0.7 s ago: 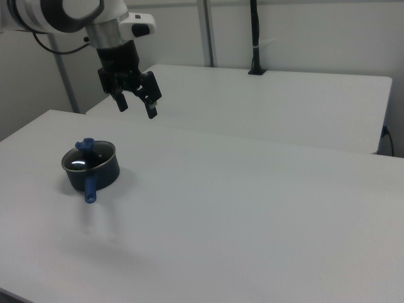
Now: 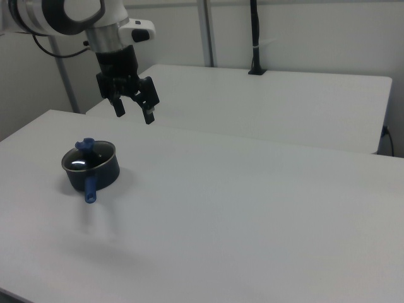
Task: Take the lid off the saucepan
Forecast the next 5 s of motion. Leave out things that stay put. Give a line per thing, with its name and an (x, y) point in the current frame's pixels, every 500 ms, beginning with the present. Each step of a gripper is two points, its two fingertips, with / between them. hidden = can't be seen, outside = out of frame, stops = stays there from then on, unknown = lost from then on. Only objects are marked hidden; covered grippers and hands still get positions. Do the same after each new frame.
glass lid with blue knob: (88, 155) (88, 155) (88, 155) (88, 155) (88, 155) (89, 154) (98, 148) (106, 143) (115, 140) (141, 171) (168, 202)
gripper: (150, 122)/(123, 116) (146, 122)/(117, 117) (110, 115)/(88, 109) (88, 133)/(74, 122) (88, 143)/(75, 134) (91, 153)/(80, 144) (89, 153)/(83, 148) (90, 141)/(84, 136) (118, 138)/(109, 135) (157, 168)/(145, 167) (178, 218)/(163, 216)

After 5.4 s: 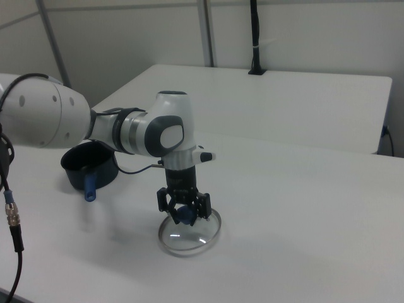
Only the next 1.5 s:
gripper: (195, 229)/(180, 226) (204, 219)/(178, 212) (159, 141)/(136, 135) (126, 123)/(107, 113)

